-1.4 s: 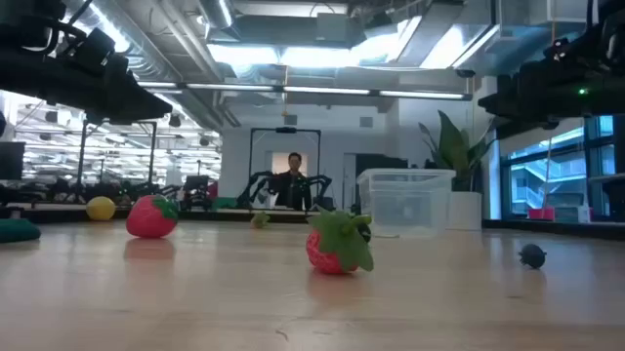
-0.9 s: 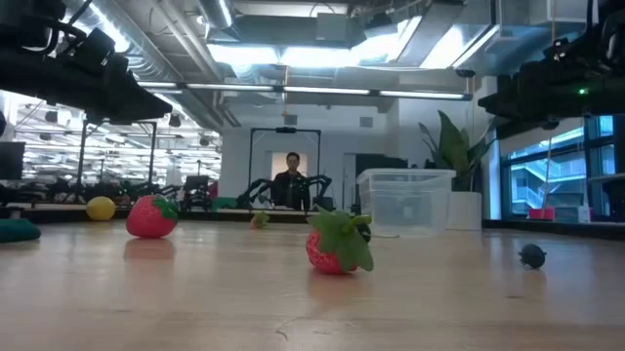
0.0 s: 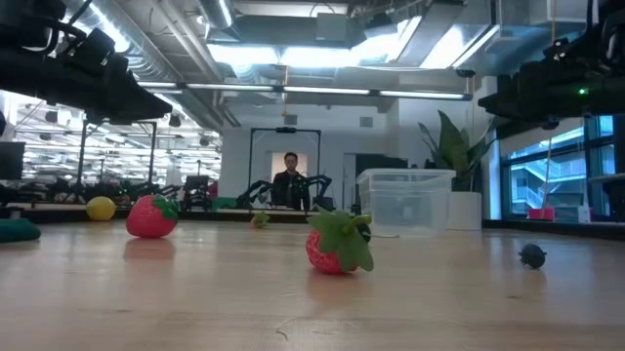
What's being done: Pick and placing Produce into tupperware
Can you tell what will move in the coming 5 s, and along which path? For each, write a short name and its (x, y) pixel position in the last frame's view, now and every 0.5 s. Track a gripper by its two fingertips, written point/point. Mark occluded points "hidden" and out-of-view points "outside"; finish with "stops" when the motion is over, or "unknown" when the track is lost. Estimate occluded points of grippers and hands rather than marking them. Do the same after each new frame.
robot's right gripper: (477, 104)/(484, 110) (477, 104)/(484, 110) (477, 104)/(484, 109) (477, 100)/(484, 111) (483, 75)/(484, 84) (462, 2)/(464, 21) outside/(455, 6) outside/(449, 11) (437, 32)/(445, 59) (485, 92)/(492, 110) (544, 111)/(533, 120)

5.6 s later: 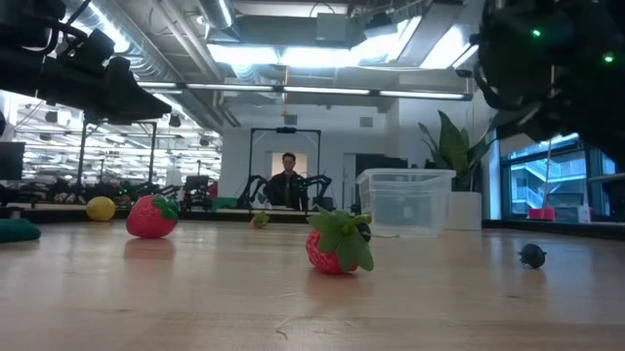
small red strawberry: hidden hidden hidden hidden hidden hidden (621, 200) (432, 91) (399, 144) (405, 191) (406, 193)
robot's right gripper: outside outside outside outside outside outside outside (413, 95)/(413, 99) (376, 149)/(377, 149) (393, 197)/(391, 196) (396, 197)/(394, 195)

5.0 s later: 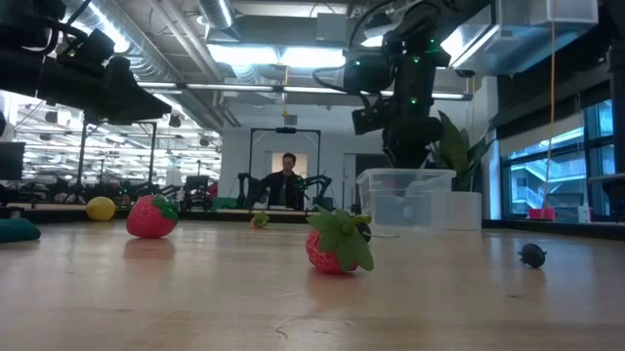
small red strawberry: (406, 193) (406, 220) stops
dark blueberry: (532, 256) (532, 256) (532, 256) (532, 256) (532, 256) (532, 256) (532, 256) (535, 257) (546, 259) (553, 261) (551, 258)
robot's right gripper: (396, 197)/(394, 195) (397, 175)/(394, 175) (413, 64)/(400, 83) (446, 90)/(420, 108) (530, 144)/(476, 149) (582, 231)/(517, 221) (588, 278)/(518, 260) (596, 289)/(522, 269) (577, 285)/(540, 275) (570, 284)/(542, 278) (562, 283)/(547, 279)

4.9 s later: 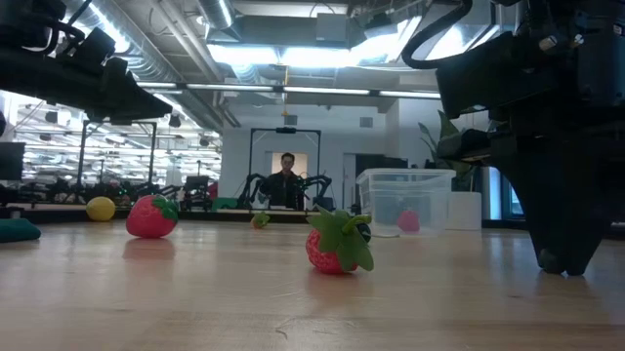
dark blueberry: (553, 260) (545, 250) (403, 69) (393, 117) (408, 189) (404, 206) (390, 226) stops
robot's right gripper: (561, 283)/(548, 279) (552, 265)/(539, 262) (401, 78)/(402, 80) (388, 125)/(391, 127) (399, 189)/(402, 189) (401, 210)/(406, 210) (398, 195)/(409, 197) (332, 93)/(344, 103) (330, 137)/(347, 144) (343, 194)/(358, 192) (337, 193)/(355, 192)

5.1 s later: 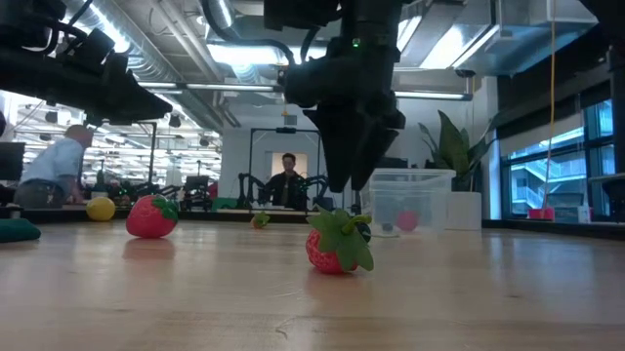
dark cherry with stem: (358, 234) (358, 234) (358, 234) (358, 234) (357, 234) (355, 216) (350, 131) (363, 114) (390, 144) (403, 199) (400, 208)
robot's right gripper: (335, 193)/(356, 192) (331, 197)/(354, 195) (345, 235)/(369, 228) (345, 253)/(364, 248) (348, 252)/(358, 250) (345, 247)/(354, 245) (344, 179)/(352, 181) (354, 71)/(363, 74) (384, 153)/(391, 154) (400, 196)/(407, 195) (397, 195)/(406, 195)

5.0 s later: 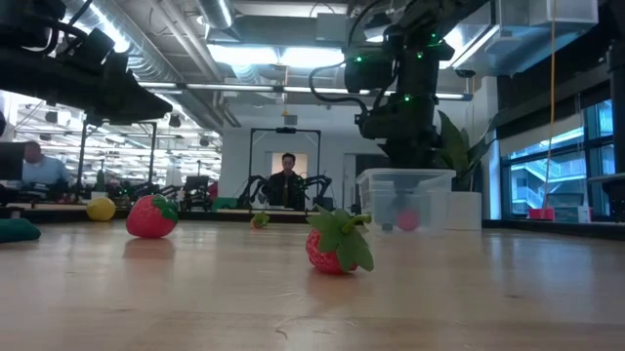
dark cherry with stem: (400, 208) (394, 213) (387, 218) (383, 221) stops
robot's left gripper: (164, 116)/(171, 110) (165, 115)/(171, 109) (167, 112)/(172, 107) (171, 110)/(174, 101) (176, 95)/(161, 68) (176, 79)/(157, 35) (189, 29)/outside (199, 79)/(184, 42) (180, 133)/(169, 110) (172, 158)/(159, 146) (158, 201)/(138, 207)
robot's right gripper: (397, 195)/(406, 195) (364, 141)/(378, 145) (333, 60)/(339, 75) (340, 60)/(343, 75) (360, 93)/(363, 97) (430, 87)/(431, 104) (466, 118)/(468, 132) (471, 117)/(470, 132) stops

